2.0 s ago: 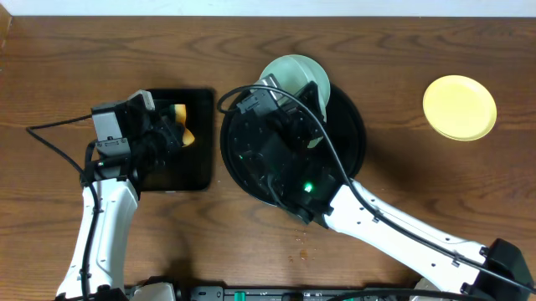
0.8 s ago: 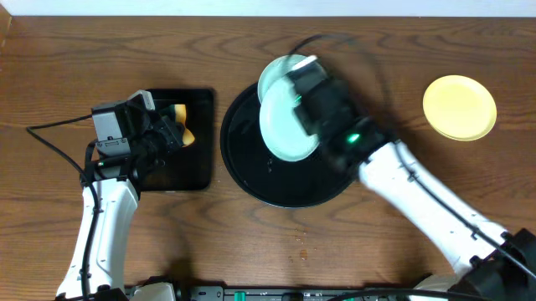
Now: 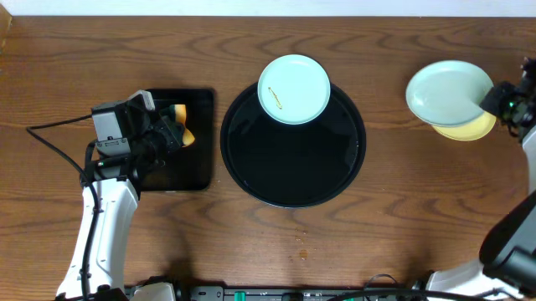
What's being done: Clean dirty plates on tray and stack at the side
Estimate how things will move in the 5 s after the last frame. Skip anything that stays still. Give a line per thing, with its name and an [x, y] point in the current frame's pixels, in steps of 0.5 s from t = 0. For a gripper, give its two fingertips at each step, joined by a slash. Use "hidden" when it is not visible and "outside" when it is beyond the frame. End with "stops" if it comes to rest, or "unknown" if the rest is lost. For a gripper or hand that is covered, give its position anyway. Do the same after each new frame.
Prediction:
clean mint green plate: [450, 94] [458, 99] [459, 103] stops
sauce-stained mint green plate: [294, 89] [294, 89] [294, 89] [294, 89] [294, 89] [290, 92] [294, 98] [298, 109] [298, 119] [298, 124] [298, 124]
yellow and green sponge: [179, 125] [179, 125] [179, 125] [178, 126] [174, 128] [172, 139] [173, 145] [173, 145] [175, 134] [186, 123] [219, 138]
robot's left gripper: [179, 126]/[181, 125] [179, 126]/[181, 125] [179, 126]/[181, 126] [179, 126]/[181, 126] [174, 127]/[176, 127] [172, 139]/[175, 138] [165, 142]/[183, 138] [158, 145]/[180, 140] [169, 143]/[171, 142] [197, 124]/[199, 124] [260, 149]/[262, 149]
robot's right gripper: [494, 94]/[494, 94] [499, 111]/[499, 111] [503, 112]/[505, 113] [470, 92]/[493, 100] [356, 58]/[382, 52] [315, 86]/[330, 82] [328, 86]/[328, 86] [334, 101]/[334, 101] [333, 117]/[333, 117] stops

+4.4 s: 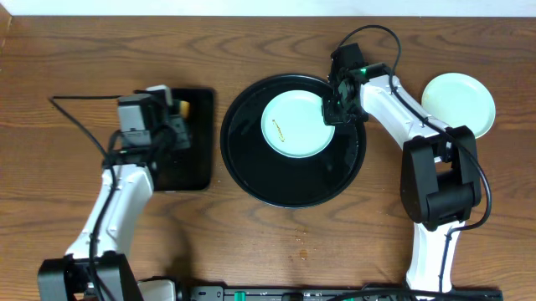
yellow and green sponge: [179, 120] [212, 135] [245, 151] [258, 159] [255, 162] stops
robot's left gripper: [183, 122]/[185, 122] [250, 143]/[252, 143] [259, 157]/[263, 157] [245, 159]/[269, 155] [242, 164]/[254, 161] [232, 158]/[257, 154] [236, 153]/[253, 150] [239, 149]/[255, 147] [238, 159]/[258, 157] [247, 163]/[257, 162] [242, 162]/[264, 161]

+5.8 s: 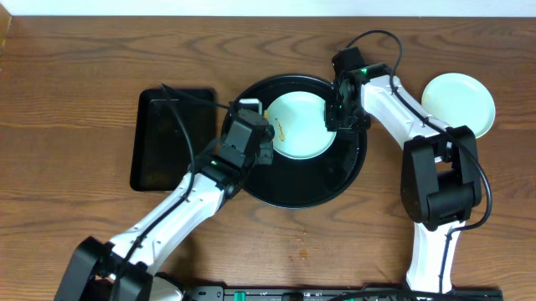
yellow and green sponge: [261, 130] [271, 124] [278, 114] [277, 113] [278, 116] [278, 119] stops
robot's left gripper: [258, 133]/[260, 133] [268, 126]/[270, 127] [274, 117]/[276, 118] [273, 115]/[275, 116] [278, 114]/[280, 114] [275, 113]/[277, 113] [273, 124]/[275, 125] [273, 124]/[275, 125] [272, 126]/[274, 127] [273, 125]/[275, 125] [275, 122]/[276, 122]
robot's right gripper: [330, 128]/[344, 128] [333, 129]/[338, 129] [331, 116]/[331, 116] [331, 133]/[331, 133] [321, 132]/[332, 132] [321, 131]/[331, 131] [323, 127]/[329, 127] [318, 117]/[327, 117] [326, 125]/[326, 125] [327, 132]/[327, 132] [327, 135]/[327, 135]

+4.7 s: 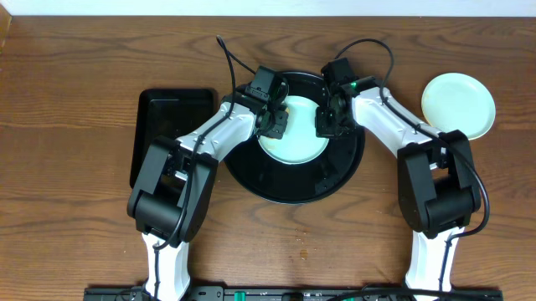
sauce-stained mint green plate: [293, 130] [292, 130] [292, 130] [292, 130] [291, 131] [291, 131] [291, 131] [301, 119] [317, 101] [303, 97] [307, 96]
yellow and green sponge: [277, 122] [278, 121] [282, 124] [294, 129] [284, 103] [276, 125] [236, 86] [196, 88] [159, 116] [162, 121] [173, 116]
robot's left gripper: [273, 124]/[275, 124] [275, 122]/[276, 122] [277, 124]/[278, 125] [293, 137]/[295, 137] [280, 106]/[281, 106] [274, 129]/[276, 129] [266, 101]/[267, 102] [173, 100]/[175, 99] [159, 117]/[161, 116] [161, 122]/[162, 121] [174, 119]/[175, 119]
robot's right gripper: [328, 134]/[328, 134] [327, 135]/[327, 135] [327, 135]/[327, 135] [327, 135]/[327, 135] [326, 134]/[326, 134] [325, 134]/[325, 134] [325, 134]/[325, 134] [331, 120]/[331, 120] [340, 74]/[340, 74] [297, 69]/[297, 69] [298, 69]/[298, 69]

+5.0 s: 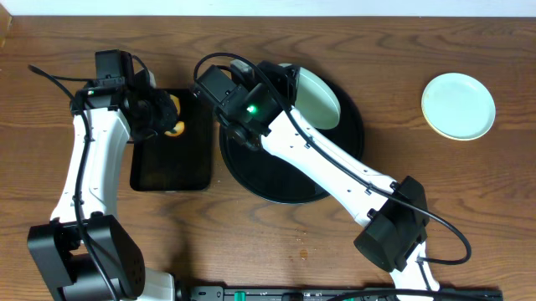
sauce-stained mint green plate: [307, 96] [293, 125] [302, 128] stops
yellow and green sponge: [173, 116] [177, 116] [194, 110] [241, 105] [273, 114] [283, 118] [287, 122] stops
robot's left gripper: [174, 119]/[175, 119] [178, 120]/[179, 119] [193, 114]/[195, 113] [239, 108]/[241, 108] [271, 116]/[272, 117] [277, 117]/[279, 117] [282, 125]/[284, 126] [279, 126]/[281, 126] [284, 133]/[286, 134] [303, 146]/[305, 147] [288, 119]/[289, 119]
robot's right gripper: [298, 69]/[298, 69] [312, 92]/[312, 92] [320, 106]/[330, 100] [323, 133]/[337, 130] [336, 131]/[350, 130] [336, 132]/[336, 132] stops

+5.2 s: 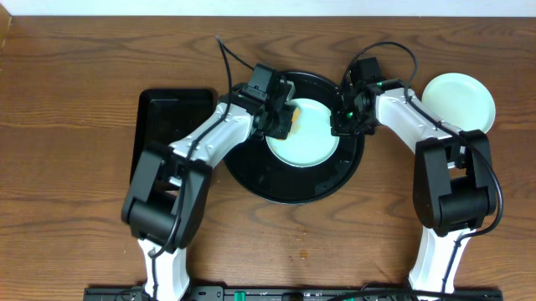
sauce-stained mint green plate: [302, 132] [302, 132] [302, 132] [301, 131] [301, 126] [304, 98] [301, 85] [298, 78] [294, 82] [308, 82] [322, 79]
yellow and green sponge: [288, 122] [285, 126] hidden hidden hidden [169, 109] [171, 122] [175, 133] [176, 145] stops
robot's left gripper: [283, 126]/[285, 127] [277, 128]/[279, 128] [273, 121]/[275, 122] [248, 73]/[250, 73] [216, 104]/[218, 104] [168, 113]/[170, 112] [172, 119]/[174, 118] [175, 139]/[177, 138] [177, 143]/[184, 142] [161, 144]/[188, 140] [155, 125]/[186, 117]
robot's right gripper: [335, 132]/[335, 132] [335, 132]/[335, 132] [335, 132]/[335, 132] [334, 132]/[334, 132] [334, 127]/[334, 127] [340, 83]/[340, 83] [312, 69]/[312, 69] [323, 66]/[323, 66] [314, 68]/[314, 68] [321, 72]/[321, 72] [428, 64]/[428, 64]

